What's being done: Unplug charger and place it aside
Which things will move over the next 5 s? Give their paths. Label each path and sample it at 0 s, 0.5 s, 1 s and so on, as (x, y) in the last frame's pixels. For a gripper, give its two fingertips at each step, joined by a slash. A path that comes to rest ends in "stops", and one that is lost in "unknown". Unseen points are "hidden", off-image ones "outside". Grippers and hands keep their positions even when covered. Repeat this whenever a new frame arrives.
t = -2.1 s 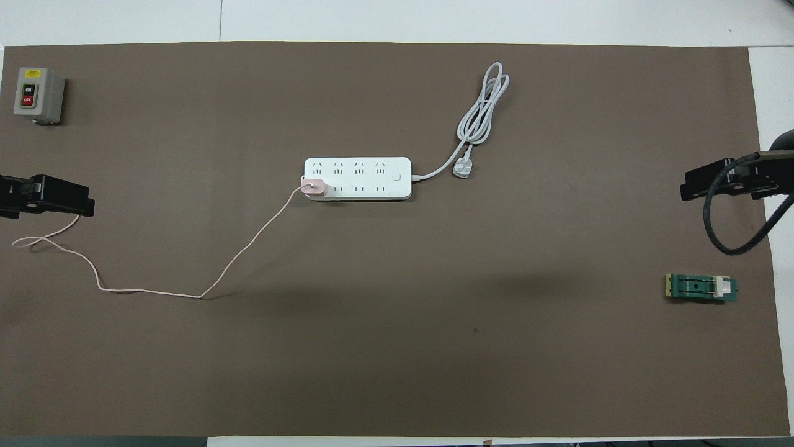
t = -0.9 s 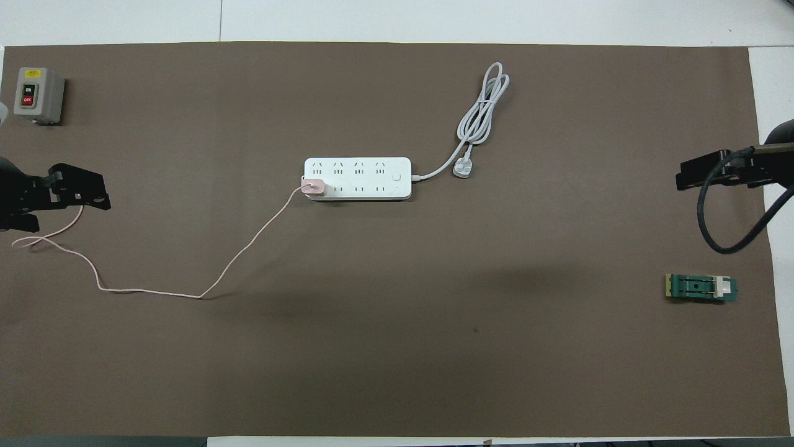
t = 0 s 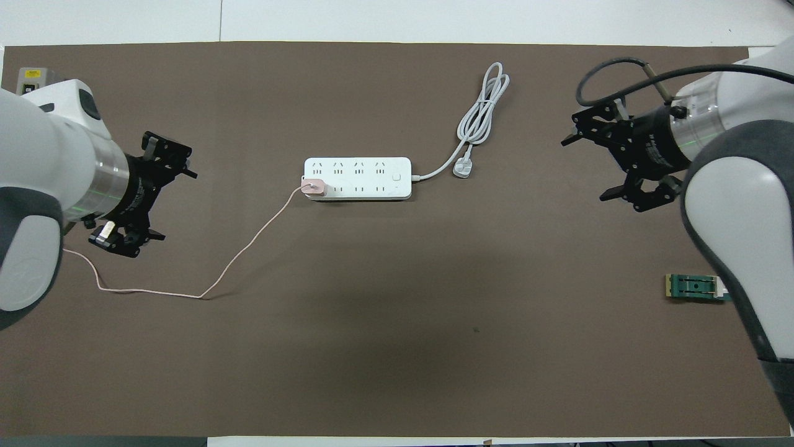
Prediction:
robot's left gripper: (219, 170)/(197, 225) (280, 154)/(268, 204) (300, 162)/(293, 209) (309, 155)/(302, 200) (307, 153)/(301, 198) (311, 162)/(305, 205) (312, 170)/(309, 202) (313, 181)/(312, 195) stops
robot's right gripper: (556, 192)/(532, 137) (492, 182)/(491, 126) (445, 174)/(453, 127) (414, 177)/(417, 131) (400, 181)/(400, 135) (395, 189)/(394, 146) (398, 200)/(393, 158) (400, 204)/(394, 162) (401, 201)/(396, 159) stops

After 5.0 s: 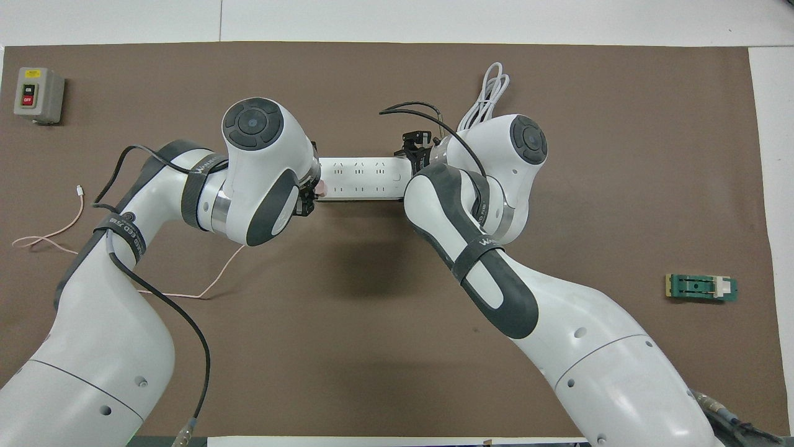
pink charger with cable: (314, 187) (314, 187) (314, 187) (314, 187) (287, 182) (267, 179) (219, 178) (174, 188) (152, 231) (150, 284) (162, 291)
robot's left gripper: (313, 181)/(312, 195) (313, 181)/(312, 195) (313, 181)/(312, 195) (313, 181)/(311, 195) (275, 175)/(272, 193) (274, 176)/(269, 194) (225, 165)/(213, 179) (168, 190)/(151, 196) (140, 239)/(124, 241) (161, 280)/(147, 282) (175, 287)/(161, 289)
robot's right gripper: (404, 197)/(399, 155) (401, 196)/(397, 157) (401, 196)/(397, 157) (401, 196)/(397, 157) (401, 196)/(397, 157) (401, 196)/(397, 156) (401, 196)/(397, 155) (399, 196)/(395, 154) (393, 191)/(389, 147) (416, 186)/(408, 138) (453, 182)/(444, 128)

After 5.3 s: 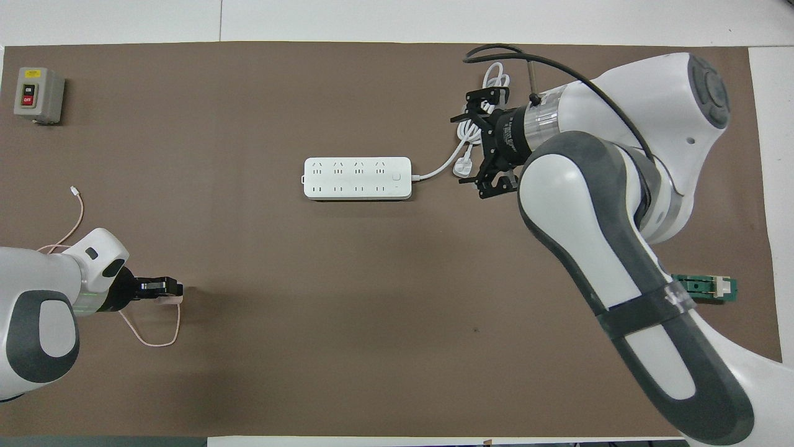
pink charger with cable: (170, 296) (179, 299) (178, 272) stops
robot's left gripper: (181, 289)/(167, 290) (186, 292)/(173, 292) (188, 292)/(154, 294) (151, 297)/(110, 301) (92, 268)/(45, 275) (37, 246)/outside (16, 230)/outside (32, 196)/outside (66, 190)/outside (65, 195)/outside (82, 209)/(13, 220)
robot's right gripper: (508, 171)/(496, 117) (594, 179)/(552, 149) (676, 188)/(618, 176) (706, 197)/(644, 185) (740, 204)/(677, 196) (761, 204)/(695, 196) (769, 204)/(701, 196) (772, 206)/(705, 198) (776, 202)/(709, 198) stops

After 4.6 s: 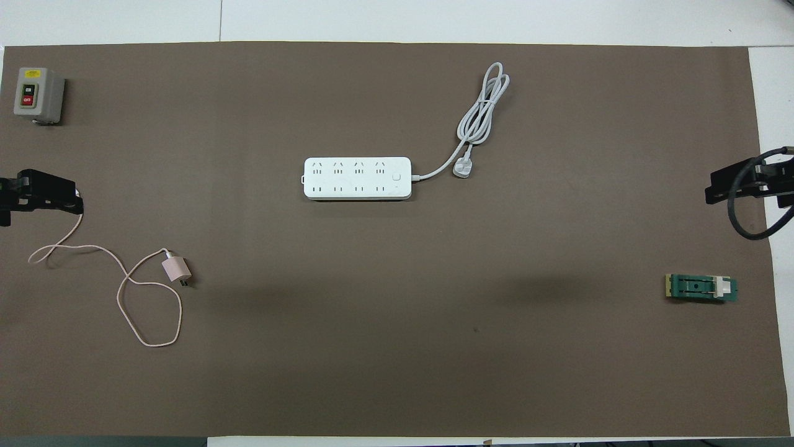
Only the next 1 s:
robot's left gripper: (72, 204)/(3, 216) (87, 210)/(19, 218) (93, 211)/(27, 216)

